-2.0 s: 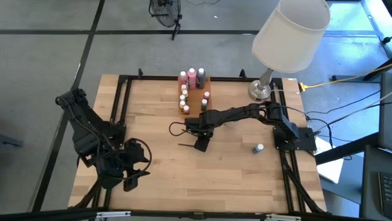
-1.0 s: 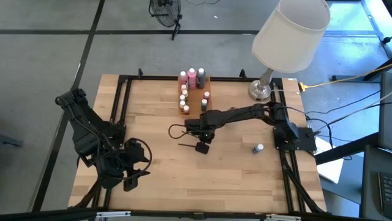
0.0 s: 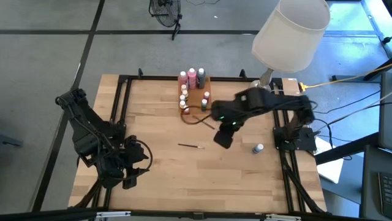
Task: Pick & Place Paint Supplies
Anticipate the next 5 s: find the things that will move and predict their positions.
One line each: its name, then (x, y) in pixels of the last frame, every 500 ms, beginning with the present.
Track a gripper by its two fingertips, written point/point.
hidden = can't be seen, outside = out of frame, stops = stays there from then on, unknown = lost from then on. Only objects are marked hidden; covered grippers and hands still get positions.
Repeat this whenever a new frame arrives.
dark-handled paintbrush: (206, 124) (229, 130) (246, 135) (240, 133) (244, 145) (221, 148) (219, 152) (256, 172) (223, 167) (199, 140) (198, 110)
robot's left gripper: (148, 159)/(149, 170) (148, 157)/(148, 169) (149, 156)/(149, 168) (149, 158)/(149, 169) (149, 156)/(149, 168) (150, 154)/(150, 166) (151, 148)/(151, 159) (155, 144)/(154, 155) (154, 149)/(150, 160) (145, 152)/(142, 163) (151, 150)/(153, 161)
robot's right gripper: (221, 134)/(221, 134) (252, 140)/(252, 140) (259, 143)/(259, 143) (250, 135)/(250, 135) (257, 151)/(257, 151) (247, 159)/(247, 159) (226, 171)/(226, 171) (254, 189)/(254, 189) (222, 168)/(222, 168) (211, 136)/(211, 136) (215, 100)/(215, 100)

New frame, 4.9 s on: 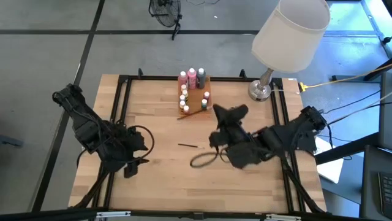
dark-handled paintbrush: (196, 112) (205, 103) (232, 91) (237, 99) (243, 107) (242, 114) (238, 114) (235, 115) stops
robot's left gripper: (147, 150)/(148, 161) (175, 158)/(178, 169) (182, 169)/(184, 180) (189, 155)/(193, 165) (214, 153)/(219, 161) (216, 150)/(220, 159) (214, 157)/(217, 167) (213, 162)/(215, 172) (214, 164)/(215, 176) stops
robot's right gripper: (214, 106)/(214, 106) (219, 91)/(219, 91) (246, 80)/(246, 80) (258, 84)/(258, 84) (258, 97)/(258, 97) (260, 97)/(260, 97) (255, 97)/(255, 97) (251, 97)/(251, 97) (249, 100)/(249, 100) (249, 102)/(248, 102) (249, 102)/(245, 99)

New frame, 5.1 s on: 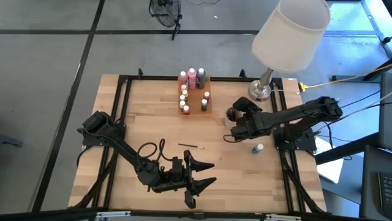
robot's left gripper: (214, 166)/(216, 179) (211, 157)/(214, 170) (192, 132)/(196, 144) (187, 134)/(189, 147) (187, 146)/(187, 160) (189, 147)/(190, 159) (195, 154)/(196, 166) (188, 149)/(186, 162) (167, 128)/(163, 142) (163, 120)/(159, 132) (163, 120)/(158, 132)
robot's right gripper: (249, 101)/(245, 98) (249, 95)/(247, 90) (249, 122)/(252, 112) (280, 169)/(280, 160) (278, 174)/(283, 167) (267, 172)/(274, 163) (257, 170)/(264, 162) (257, 170)/(265, 163) (254, 162)/(264, 159) (251, 158)/(262, 155) (251, 157)/(264, 152)

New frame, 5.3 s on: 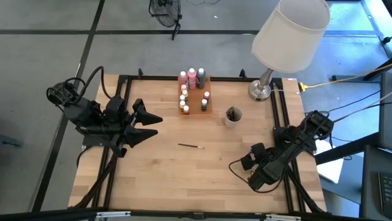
blue paint bottle with white cap: hidden hidden hidden hidden hidden (236, 162) (226, 163) (220, 162) (217, 162) (215, 161) (215, 160)
robot's left gripper: (163, 120)/(158, 132) (163, 121)/(158, 133) (163, 122)/(158, 134) (163, 122)/(158, 134) (167, 123)/(164, 135) (171, 131)/(169, 143) (195, 145)/(194, 158) (209, 146)/(209, 159) (212, 143)/(212, 156) (215, 150)/(214, 162) (217, 148)/(216, 161)
robot's right gripper: (250, 154)/(262, 150) (248, 150)/(261, 146) (251, 150)/(259, 147) (253, 149)/(258, 147) (247, 154)/(251, 151) (234, 167)/(235, 161) (220, 166)/(221, 160) (214, 166)/(215, 159) (213, 167)/(213, 161) (210, 164)/(210, 157) (209, 163)/(210, 157)

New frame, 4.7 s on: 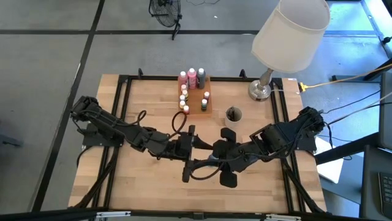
blue paint bottle with white cap: (214, 160) (216, 160) (218, 160) (219, 160) (218, 157) (219, 157) (220, 158) (221, 158) (221, 154) hidden hidden
robot's left gripper: (216, 150)/(215, 163) (218, 149)/(217, 162) (222, 149)/(220, 161) (223, 147)/(222, 160) (223, 141)/(223, 156) (224, 140)/(224, 153) (225, 143)/(225, 152) (226, 145)/(226, 153) (226, 141)/(226, 153) (227, 137)/(227, 147) (227, 137)/(227, 143)
robot's right gripper: (209, 163)/(210, 157) (209, 163)/(210, 157) (211, 163)/(211, 157) (211, 163)/(212, 156) (211, 160)/(211, 154) (210, 160)/(211, 154) (212, 160)/(212, 153) (212, 159)/(212, 153) (212, 157)/(212, 151) stops

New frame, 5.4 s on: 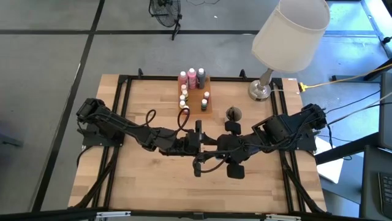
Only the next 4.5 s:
blue paint bottle with white cap: hidden (216, 153) (216, 152) (215, 149) (214, 146) (212, 142) (209, 133) (206, 124) (196, 110) (196, 104)
robot's left gripper: (227, 137)/(227, 144) (227, 138)/(227, 144) (227, 137)/(227, 144) (224, 133)/(224, 139) (222, 130)/(222, 137) (221, 129)/(222, 136) (220, 128)/(221, 134) (216, 120)/(218, 126) (202, 102)/(204, 109) (190, 87)/(193, 91)
robot's right gripper: (214, 157)/(214, 150) (210, 159)/(210, 149) (209, 159)/(210, 149) (205, 157)/(206, 147) (202, 153)/(204, 142) (204, 152)/(206, 140) (207, 154)/(210, 140) (212, 161)/(216, 145) (215, 159)/(216, 140) (268, 158)/(253, 134)

